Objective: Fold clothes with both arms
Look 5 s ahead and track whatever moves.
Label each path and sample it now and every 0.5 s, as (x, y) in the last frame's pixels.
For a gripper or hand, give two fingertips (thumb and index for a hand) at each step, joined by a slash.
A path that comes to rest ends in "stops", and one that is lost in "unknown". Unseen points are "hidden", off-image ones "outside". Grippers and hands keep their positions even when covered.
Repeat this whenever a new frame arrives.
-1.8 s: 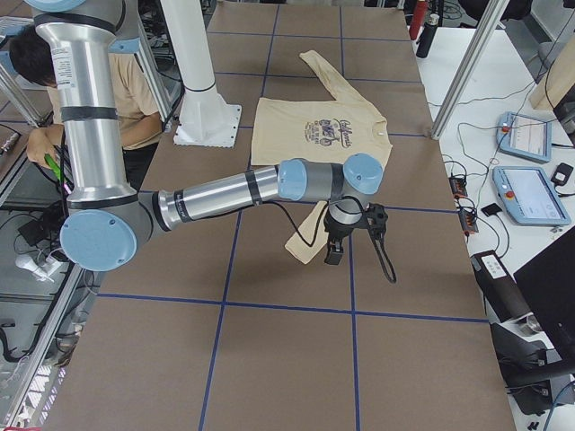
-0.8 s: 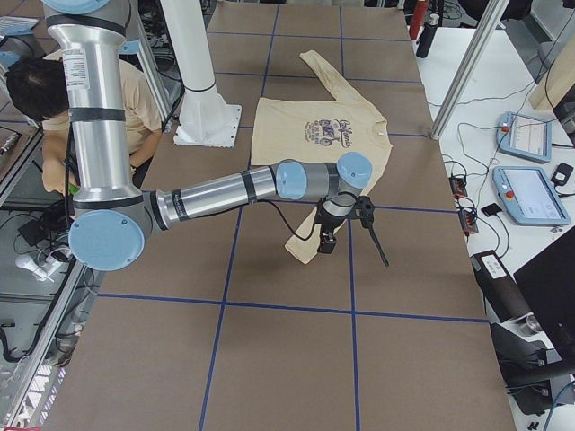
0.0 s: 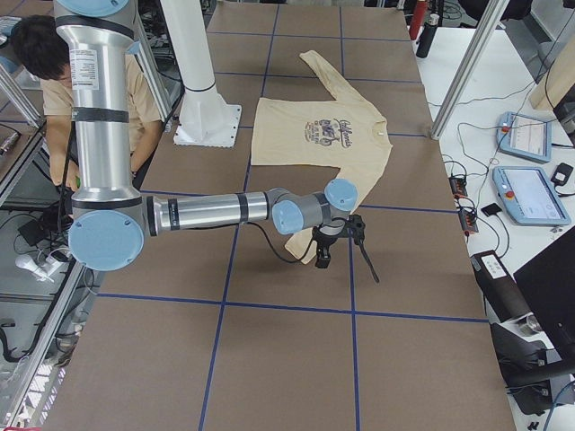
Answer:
robot's right gripper: (316, 241)/(318, 265) (315, 244)/(314, 268) (309, 242)/(307, 265) (305, 244)/(303, 267) (305, 249)/(303, 268) (305, 251)/(303, 267) (305, 252)/(304, 266) (306, 251)/(304, 265) (306, 252)/(304, 266) (305, 254)/(304, 266) (305, 259)/(305, 260)

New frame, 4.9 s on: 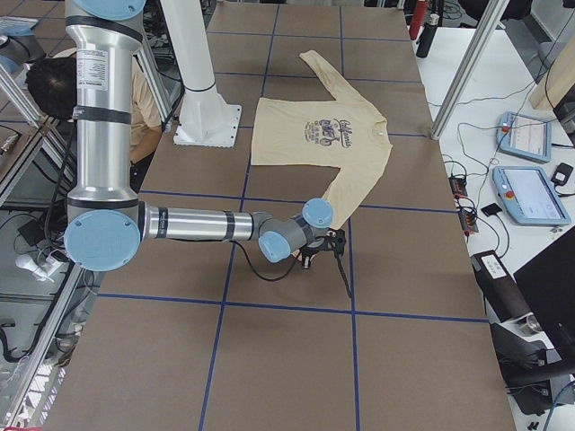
cream long-sleeve printed shirt: (327, 142) (327, 142) (327, 141) (327, 138) (326, 133) (325, 130) stops
hand on the left: outside outside (86, 96)/(70, 96) (86, 94)/(71, 95) (86, 94)/(70, 96) (85, 92)/(70, 93) (86, 88)/(70, 87) (86, 84)/(70, 81) stops
robot's left gripper: outside outside outside outside outside outside outside outside/(322, 4) (325, 20)/(322, 24) (323, 35)/(320, 40) (317, 44)/(315, 48)
robot's right gripper: (305, 259)/(305, 261) (305, 257)/(305, 257) (314, 232)/(314, 232) (337, 172)/(337, 172) (358, 117)/(358, 117) (360, 88)/(360, 88) (353, 79)/(353, 79) (358, 60)/(352, 71) (360, 60)/(351, 76) (355, 98)/(346, 116) (352, 123)/(345, 143)

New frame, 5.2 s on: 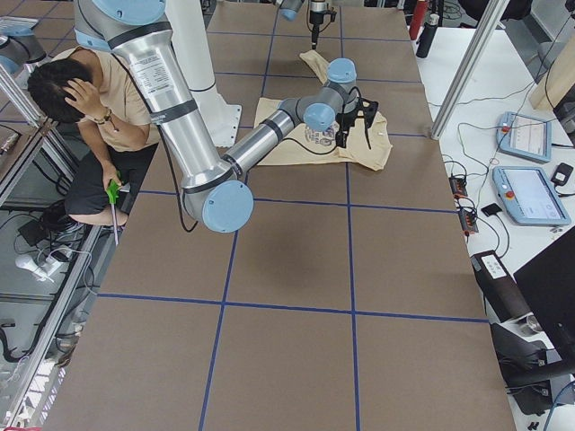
hand on the left: (88, 84)/(72, 79) (88, 84)/(72, 79) (88, 84)/(73, 79) (88, 84)/(74, 79) (90, 85)/(78, 84) (93, 88)/(83, 89) (94, 90)/(85, 93) (94, 92)/(84, 95) stops
robot's left gripper: (315, 46)/(314, 50) (314, 48)/(313, 52) (313, 49)/(312, 53) (312, 51)/(311, 53) (312, 52)/(312, 53) (313, 51)/(313, 51) (319, 65)/(319, 65) (326, 92)/(326, 92) (342, 109)/(342, 109) (348, 123)/(348, 124) (345, 131)/(345, 131)
robot's right gripper: (352, 128)/(344, 147) (352, 130)/(344, 150) (352, 131)/(344, 151) (352, 132)/(344, 152) (351, 132)/(344, 152) (352, 133)/(344, 152) (353, 146)/(346, 165) (352, 175)/(348, 195) (351, 192)/(347, 213) (350, 195)/(346, 216) (349, 196)/(345, 217)

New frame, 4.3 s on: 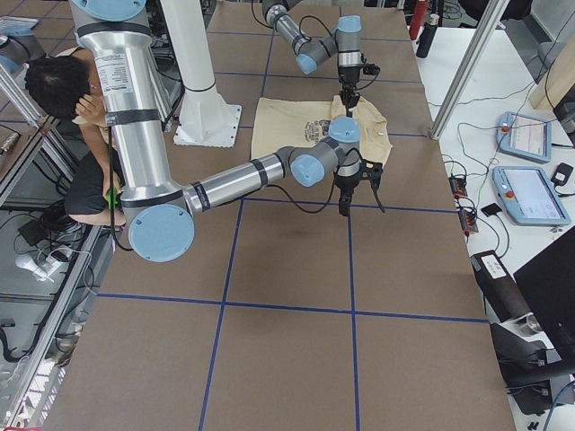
robot's left gripper: (349, 119)/(349, 119) (344, 130)/(344, 130) (346, 135)/(347, 135) (346, 134)/(349, 136) (337, 124)/(340, 125) (328, 97)/(330, 97) (332, 74)/(333, 74) stops
robot's right gripper: (350, 194)/(346, 215) (350, 196)/(345, 217) (349, 196)/(345, 217) (349, 195)/(345, 216) (334, 169)/(327, 189) (296, 144)/(286, 161) (267, 146)/(255, 161) (261, 150)/(248, 163) (260, 153)/(248, 165) (259, 156)/(249, 167) (258, 159)/(251, 166)

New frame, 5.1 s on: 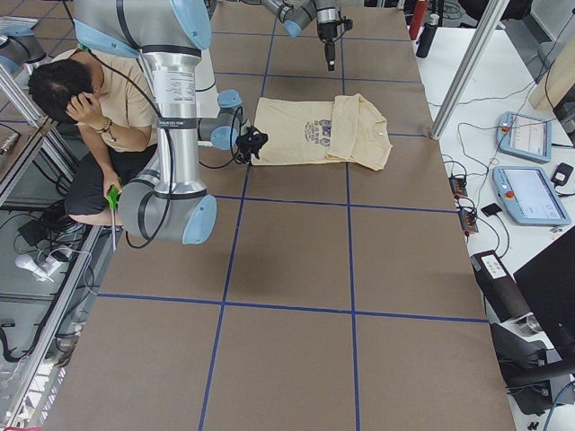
hand on the left: (90, 94)/(78, 95) (87, 99)/(75, 99) (84, 104)/(72, 104) (71, 117)/(55, 120) (66, 117)/(47, 121) (75, 95)/(57, 93) (79, 86)/(61, 84) (76, 99)/(55, 102) (72, 113)/(49, 121) (70, 120)/(48, 129) (69, 124)/(50, 130)
robot's left gripper: (331, 72)/(332, 72) (331, 72)/(332, 72) (329, 74)/(331, 75) (304, 87)/(307, 90) (275, 92)/(278, 96) (265, 96)/(268, 100) (262, 97)/(264, 101) (260, 98)/(262, 101) (261, 100)/(261, 100) (256, 93)/(256, 93) (251, 85)/(251, 85)
robot's right gripper: (258, 159)/(251, 166) (255, 162)/(255, 162) (254, 160)/(254, 160) (254, 158)/(254, 158) (254, 157)/(254, 157) (254, 157)/(254, 157) (254, 157)/(254, 157) (254, 157)/(254, 157) (254, 156)/(254, 156) (251, 151)/(251, 151) (240, 143)/(240, 143)

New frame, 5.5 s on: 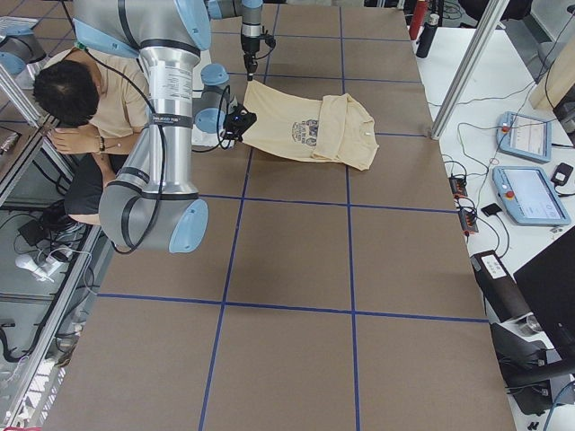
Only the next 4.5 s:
cream long-sleeve printed shirt: (310, 127) (320, 128) (331, 130) (336, 131) (339, 132) stops
hand on the left: (68, 127)/(51, 130) (71, 120)/(56, 121) (74, 114)/(61, 113) (75, 113)/(63, 111) (76, 113)/(63, 112) (77, 115)/(65, 114) (79, 121)/(69, 122) (80, 130)/(68, 133) (81, 140)/(67, 143) (83, 149)/(66, 154)
robot's left gripper: (251, 81)/(251, 81) (276, 80)/(276, 80) (311, 80)/(311, 80) (341, 84)/(341, 84) (356, 94)/(356, 94) (358, 99)/(358, 99) (359, 100)/(359, 100) (358, 100)/(359, 100) (361, 94)/(364, 96) (359, 79)/(364, 81)
robot's right gripper: (241, 141)/(241, 141) (273, 143)/(273, 143) (317, 145)/(317, 145) (350, 147)/(350, 147) (370, 157)/(370, 157) (372, 166)/(372, 166) (372, 169)/(372, 169) (374, 167)/(373, 168) (380, 154)/(375, 163) (370, 141)/(359, 156)

